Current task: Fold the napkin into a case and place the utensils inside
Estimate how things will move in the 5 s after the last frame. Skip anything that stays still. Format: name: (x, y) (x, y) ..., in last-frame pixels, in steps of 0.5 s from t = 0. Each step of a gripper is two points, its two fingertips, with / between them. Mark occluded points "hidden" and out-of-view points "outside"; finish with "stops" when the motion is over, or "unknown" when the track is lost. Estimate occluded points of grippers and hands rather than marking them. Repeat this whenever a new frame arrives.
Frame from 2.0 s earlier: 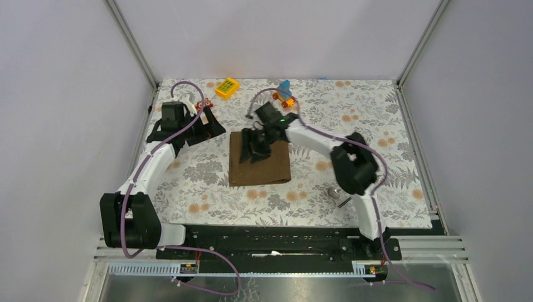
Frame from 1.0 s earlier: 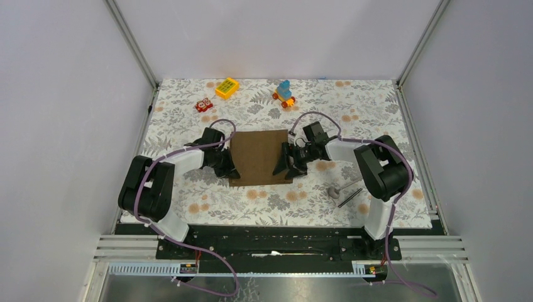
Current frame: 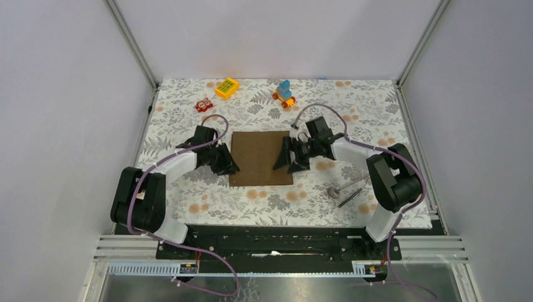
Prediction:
brown napkin: (260, 158) (260, 158) (260, 158) (260, 158) (260, 158) (261, 159) (262, 161) (264, 163) (272, 168) (278, 168) (281, 168)
robot's left gripper: (235, 172)/(239, 169) (243, 136)/(244, 136) (235, 139)/(236, 139) (235, 139)/(235, 139) (233, 134)/(237, 131) (233, 153)/(236, 149) (217, 144)/(229, 136) (215, 154)/(228, 147) (223, 158)/(235, 151) (241, 170)/(249, 167) (243, 171)/(247, 170)
robot's right gripper: (274, 168)/(287, 171) (269, 130)/(279, 138) (280, 127)/(289, 136) (273, 124)/(281, 133) (273, 125)/(284, 133) (278, 145)/(290, 153) (250, 165)/(251, 165) (261, 179)/(261, 179) (302, 179)/(303, 179) stops

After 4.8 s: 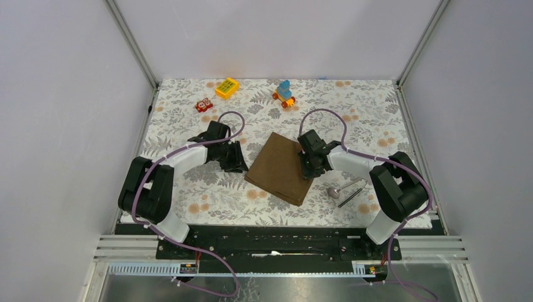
brown napkin: (281, 168) (281, 168) (281, 159) (284, 158) (287, 157) stops
robot's left gripper: (243, 171)/(248, 169) (243, 175)/(247, 174) (246, 190)/(246, 190) (250, 169)/(253, 167) (263, 140)/(263, 140) (267, 141)/(267, 141) (265, 144)/(266, 142) (271, 162)/(276, 160) (267, 180)/(271, 178) stops
robot's right gripper: (305, 178)/(306, 178) (303, 178)/(305, 178) (304, 162)/(306, 162) (286, 148)/(296, 147) (258, 166)/(258, 166) (257, 173)/(257, 174) (279, 184)/(287, 186) (320, 170)/(326, 175) stops

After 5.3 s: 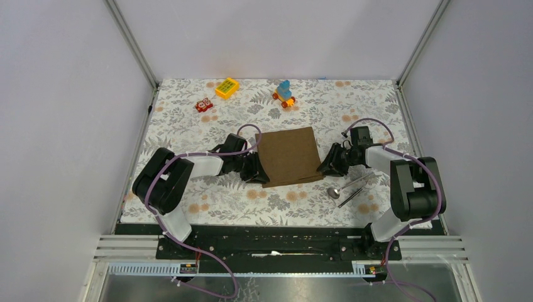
robot's left gripper: (266, 182)/(269, 180) (267, 182)/(270, 180) (267, 182)/(270, 181) (267, 182)/(270, 181) (267, 182)/(270, 181) (268, 182)/(271, 181) (267, 181)/(270, 179) (247, 169)/(257, 165) (227, 167)/(239, 161) stops
robot's right gripper: (318, 169)/(323, 173) (315, 168)/(321, 172) (316, 167)/(321, 172) (314, 165)/(319, 170) (317, 169)/(319, 171) (310, 159)/(310, 159) (281, 152)/(281, 152) (274, 151)/(274, 151) (264, 146)/(264, 146) (260, 142)/(260, 142) (259, 141)/(259, 141)

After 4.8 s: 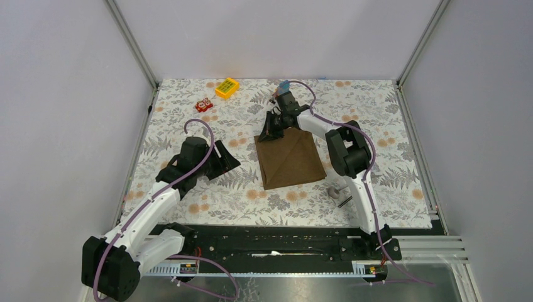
robot's left gripper: (227, 169)/(239, 163) (227, 169)/(239, 162) (229, 170)/(241, 164) (255, 158)/(258, 156) (265, 139)/(265, 139) stops
robot's right gripper: (259, 141)/(259, 141) (258, 141)/(259, 141) (255, 137)/(259, 138) (272, 124)/(276, 126) (287, 127)/(288, 128) (300, 128)/(300, 128) (310, 121)/(312, 123) (274, 150)/(274, 150) (261, 165)/(261, 165) (263, 186)/(263, 186) (259, 174)/(259, 174)

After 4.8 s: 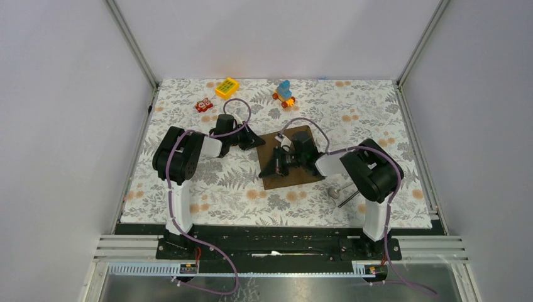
robot's left gripper: (264, 142)/(264, 142) (264, 142)/(264, 142) (262, 136)/(265, 133) (209, 132)/(216, 122) (194, 141)/(202, 131) (195, 143)/(202, 133) (197, 145)/(204, 134) (225, 159)/(231, 146) (241, 165)/(243, 150) (249, 159)/(252, 147) (254, 148)/(256, 141)
robot's right gripper: (259, 176)/(259, 176) (261, 189)/(262, 189) (270, 180)/(278, 178) (262, 183)/(273, 179) (261, 183)/(268, 180) (263, 185)/(269, 183) (268, 183)/(268, 183) (265, 182)/(265, 182) (263, 179)/(263, 179) stops

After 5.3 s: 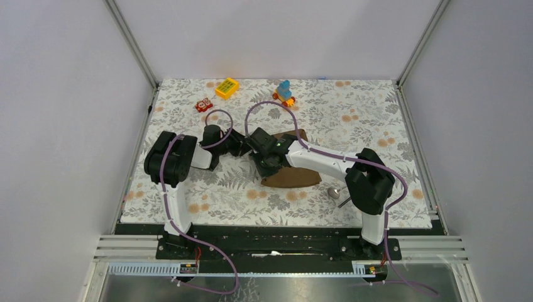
brown napkin: (286, 160) (267, 157) (174, 152) (196, 167) (220, 177) (229, 181) (228, 182) (236, 178) (242, 176) stops
robot's left gripper: (255, 144)/(257, 141) (242, 135)/(242, 135) (171, 114)/(171, 114) (223, 146)/(223, 146) (248, 152)/(250, 152) (241, 140)/(258, 135) (227, 149)/(244, 144) (227, 151)/(245, 147) (221, 154)/(238, 148) (215, 160)/(222, 152) (213, 159)/(219, 151)
robot's right gripper: (263, 176)/(263, 176) (254, 177)/(254, 177) (175, 177)/(175, 177) (219, 193)/(219, 193) (249, 197)/(249, 197) (260, 197)/(265, 199) (254, 204)/(259, 204) (270, 192)/(270, 192) (281, 183)/(289, 182) (258, 152)/(265, 152) (246, 144)/(250, 145)

